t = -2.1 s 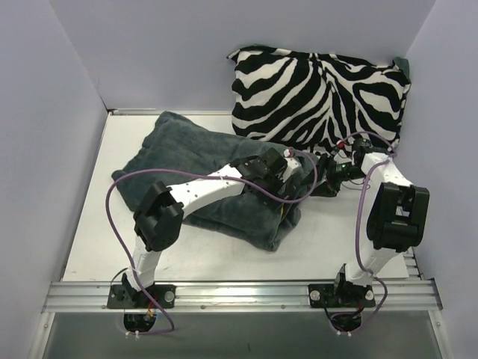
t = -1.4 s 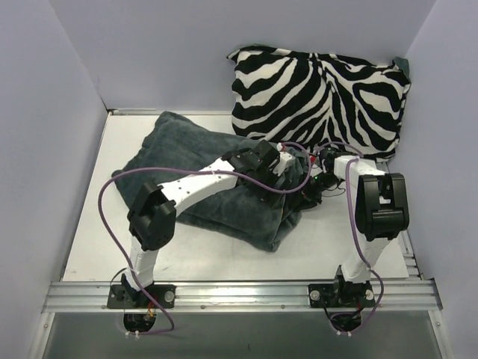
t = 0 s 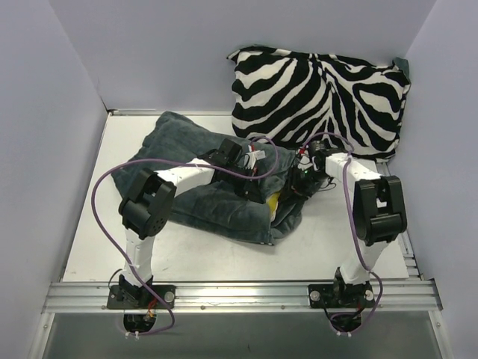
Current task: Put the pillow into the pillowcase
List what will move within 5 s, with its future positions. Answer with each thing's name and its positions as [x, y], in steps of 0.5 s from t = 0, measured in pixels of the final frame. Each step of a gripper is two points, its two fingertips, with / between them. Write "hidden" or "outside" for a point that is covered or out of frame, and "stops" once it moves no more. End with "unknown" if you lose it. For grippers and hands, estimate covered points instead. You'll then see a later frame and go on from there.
robot's left gripper: [264, 203]/[264, 203] [265, 202]/[265, 202] [264, 191]/[264, 191] [263, 188]/[277, 191] [262, 180]/[264, 181] [276, 194]/[281, 199] [270, 201]/[270, 201] [231, 198]/[231, 198] [258, 177]/[262, 193] [261, 200]/[263, 212] [274, 205]/[274, 205]
robot's right gripper: [280, 201]/[284, 203] [276, 201]/[279, 203] [292, 199]/[292, 199] [288, 186]/[288, 186] [290, 188]/[290, 188] [290, 196]/[290, 196] [292, 199]/[292, 199] [292, 200]/[292, 200] [291, 200]/[291, 200] [291, 202]/[291, 202] [282, 201]/[283, 201]

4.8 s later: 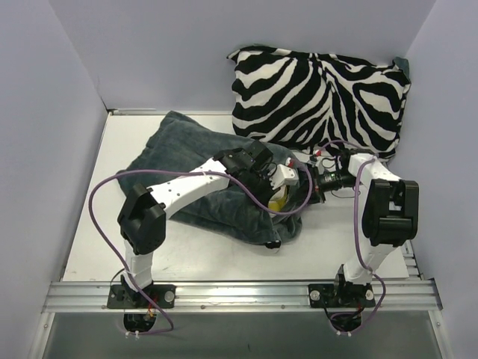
grey and zebra-print pillowcase: [216, 179] [218, 179] [224, 186] [225, 188] [225, 186] [226, 189] [227, 190] [227, 190] [229, 188] [229, 182] [228, 183]
robot's left gripper: [266, 207]/[266, 207] [271, 209]/[275, 215] [259, 181]/[269, 198] [256, 201]/[261, 205] [273, 175]/[273, 175] [238, 165]/[249, 173] [188, 171]/[202, 181] [183, 178]/[198, 187] [182, 191]/[184, 192] [163, 180]/[180, 185] [121, 196]/[137, 206]
robot's right gripper: [290, 202]/[290, 202] [288, 191]/[288, 191] [281, 196]/[281, 196] [284, 200]/[284, 200] [273, 196]/[273, 196] [295, 158]/[303, 172] [289, 169]/[300, 177] [289, 169]/[295, 173] [312, 154]/[312, 154] [275, 138]/[289, 143] [290, 222]/[307, 212]

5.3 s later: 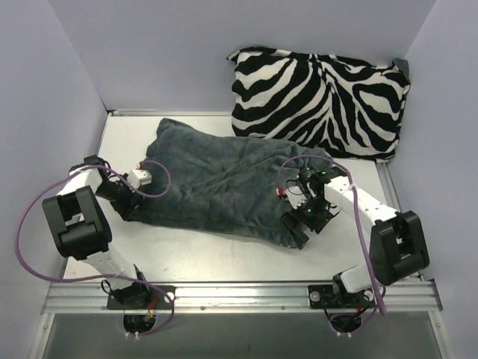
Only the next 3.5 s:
grey and zebra-print pillowcase: [228, 183] [229, 182] [222, 160] [242, 196] [234, 196] [231, 197] [231, 199] [231, 200]
robot's left gripper: [132, 205]/[143, 220] [143, 203]/[150, 215] [139, 182]/[139, 182] [123, 155]/[123, 155] [129, 135]/[143, 142] [126, 145]/[148, 151] [159, 206]/[173, 213] [146, 167]/[168, 175]
robot's right gripper: [299, 248]/[315, 233] [287, 249]/[297, 231] [312, 194]/[313, 193] [362, 166]/[363, 165] [329, 138]/[348, 124] [308, 176]/[326, 164] [295, 228]/[309, 222] [310, 182]/[331, 175]

